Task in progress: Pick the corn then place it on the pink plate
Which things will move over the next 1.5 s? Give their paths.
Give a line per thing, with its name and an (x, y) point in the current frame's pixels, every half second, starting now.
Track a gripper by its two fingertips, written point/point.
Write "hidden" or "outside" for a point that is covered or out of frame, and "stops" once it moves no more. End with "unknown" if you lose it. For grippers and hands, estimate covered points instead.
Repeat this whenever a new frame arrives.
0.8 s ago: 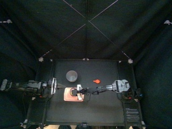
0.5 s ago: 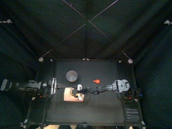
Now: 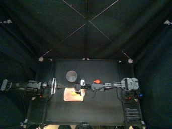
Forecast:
right gripper: (74, 85)/(75, 92) (85, 83)/(85, 91) (98, 84)/(99, 93) (102, 86)/(103, 94)

